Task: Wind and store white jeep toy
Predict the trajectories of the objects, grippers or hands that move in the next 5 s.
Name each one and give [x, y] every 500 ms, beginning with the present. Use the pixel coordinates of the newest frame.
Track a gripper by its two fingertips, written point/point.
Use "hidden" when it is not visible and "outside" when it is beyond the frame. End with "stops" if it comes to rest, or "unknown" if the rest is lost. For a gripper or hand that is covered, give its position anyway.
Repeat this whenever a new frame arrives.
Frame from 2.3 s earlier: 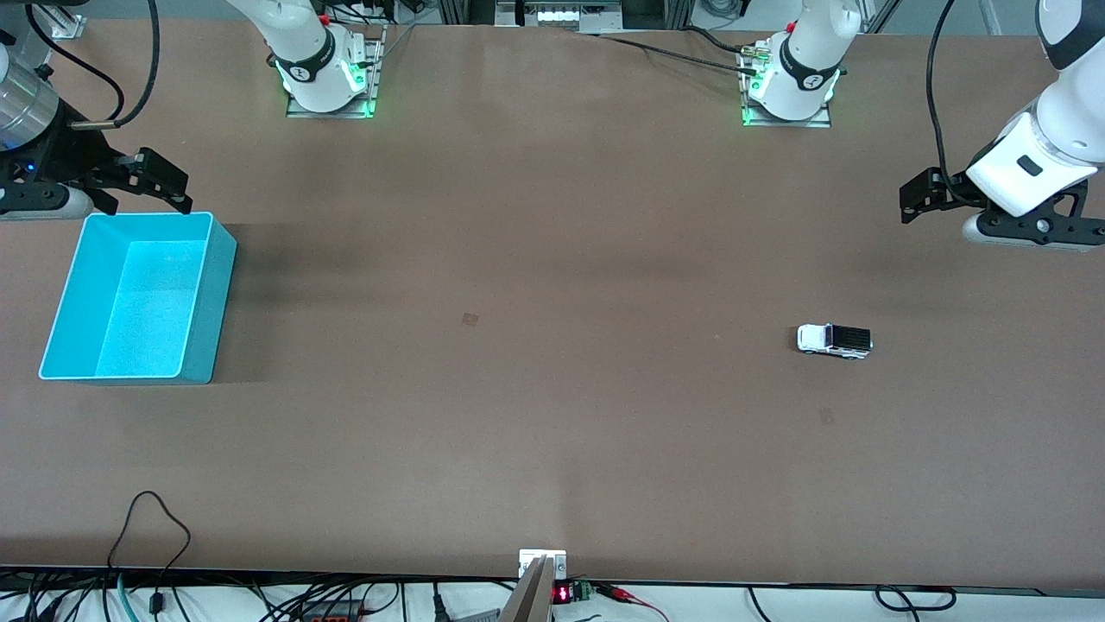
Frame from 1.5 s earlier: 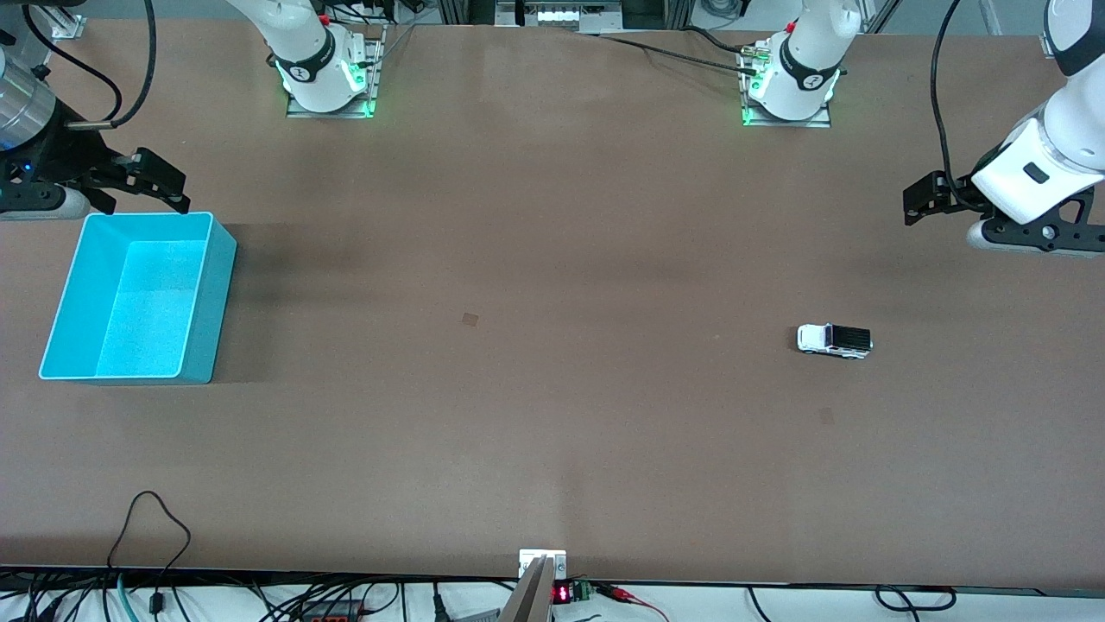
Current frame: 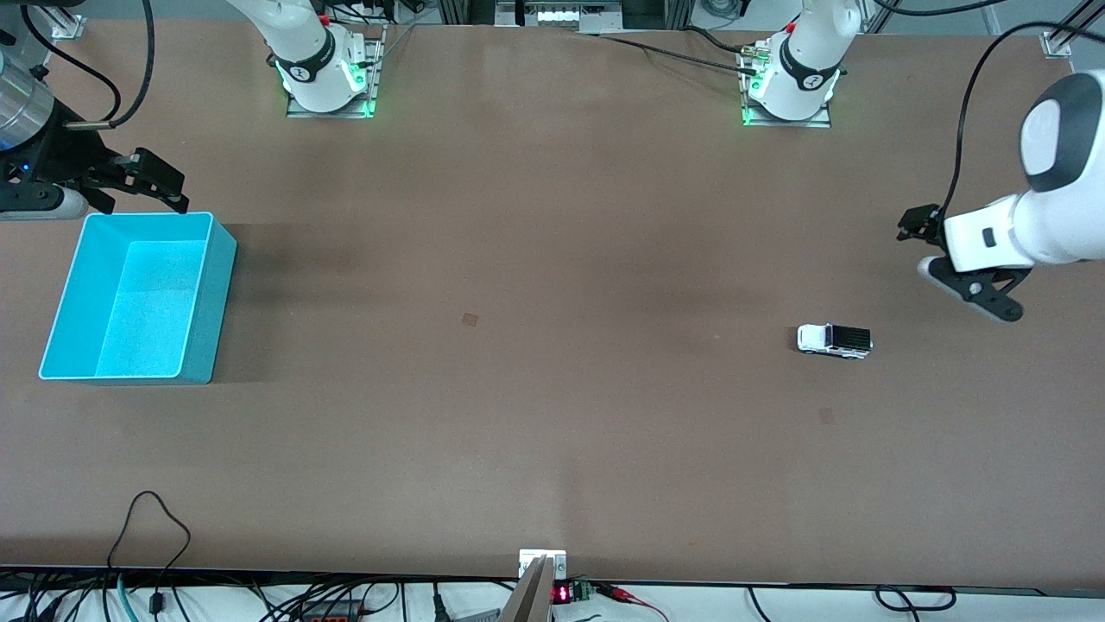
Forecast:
white toy jeep: [834, 340] [834, 340] [834, 340] [834, 340] [834, 340] [832, 339] [838, 339] [890, 337] [907, 336] [913, 336] [902, 334]
robot's left gripper: [903, 236]/[952, 267] [879, 272]/[906, 318] [855, 297]/[863, 343] [846, 307]/[851, 349] [843, 315]/[848, 352] [840, 324]/[843, 347] [843, 324]/[846, 347] [899, 323]/[902, 346] [939, 325]/[942, 348] [934, 313]/[937, 349] [943, 304]/[944, 349]

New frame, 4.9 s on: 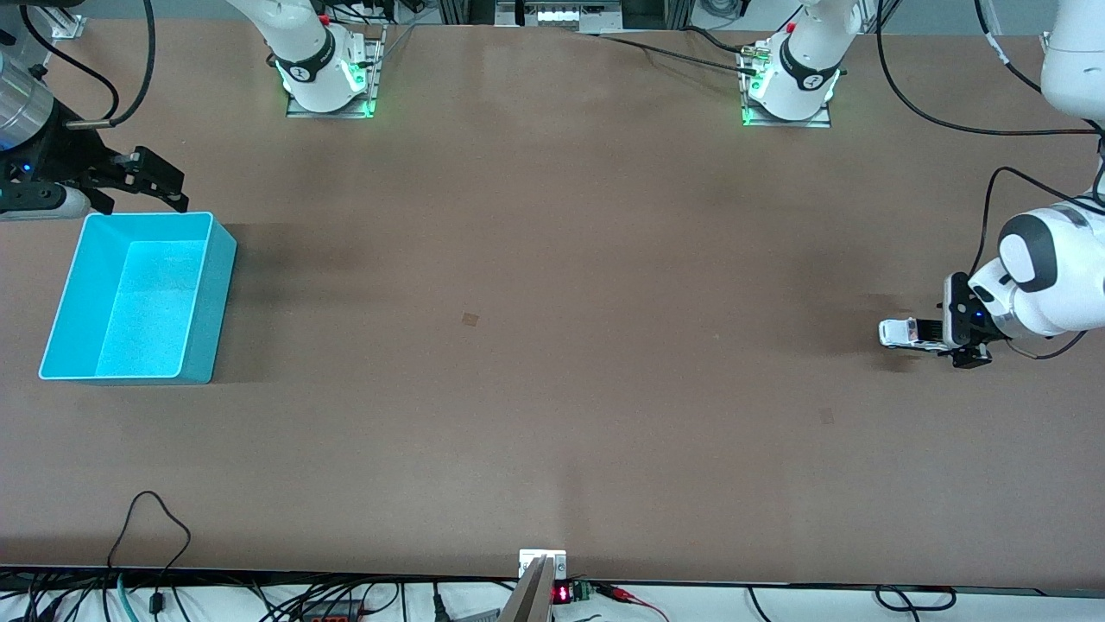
white toy jeep: [917, 335] [848, 329] [767, 321] [664, 313] [559, 304] [459, 295] [384, 288] [349, 285] [345, 285] stops
robot's left gripper: [941, 307]/[942, 351] [949, 288]/[953, 338] [921, 259]/[943, 309] [899, 248]/[949, 283] [901, 248]/[970, 259] [931, 251]/[1000, 249] [923, 242]/[991, 241] [924, 229]/[992, 228] [926, 229]/[995, 228] stops
robot's right gripper: [115, 209]/[182, 207] [115, 209]/[183, 207] [115, 208]/[183, 206] [115, 208]/[183, 206] [115, 208]/[183, 206] [114, 208]/[181, 206] [116, 209]/[183, 207] [134, 205]/[198, 198] [177, 236]/[224, 200] [254, 287]/[275, 238] [311, 305]/[326, 260]

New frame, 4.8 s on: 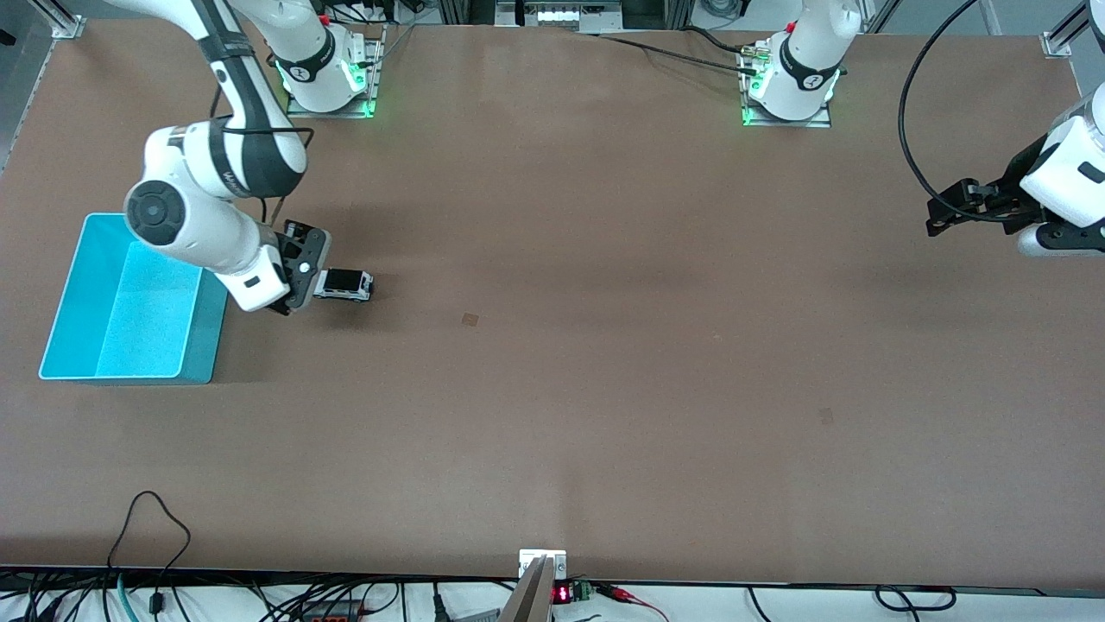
white toy jeep: [340, 285] [340, 285] [340, 285] [338, 288] [335, 290] [285, 293] [234, 297] [192, 298] [179, 292] [165, 287] [164, 284]
robot's right gripper: [300, 300]/[317, 254] [322, 311]/[336, 269] [328, 307]/[342, 266] [333, 301]/[342, 274] [326, 300]/[336, 279] [289, 298]/[305, 280] [225, 306]/[248, 293] [168, 305]/[195, 300] [130, 290]/[156, 290] [135, 289]/[159, 289] [148, 286]/[171, 286]

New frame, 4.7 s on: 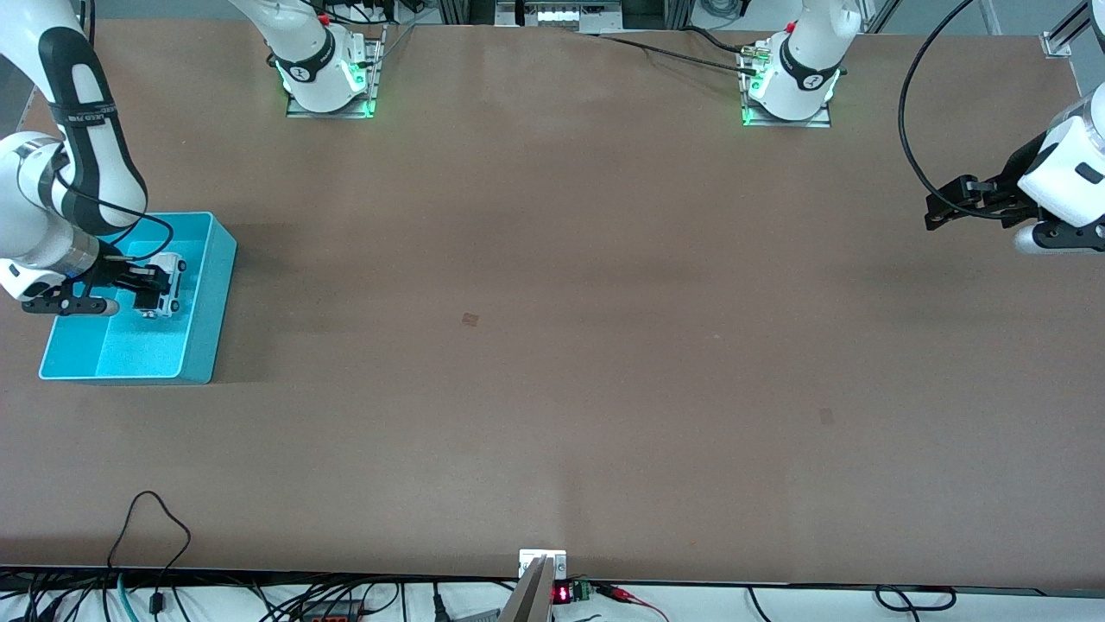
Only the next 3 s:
robot's right gripper: [141, 289]/[165, 289] [151, 283]/[174, 283] [139, 286]/[181, 286] [111, 305]/[164, 301] [108, 296]/[165, 285] [96, 272]/[158, 263] [79, 249]/[145, 246]

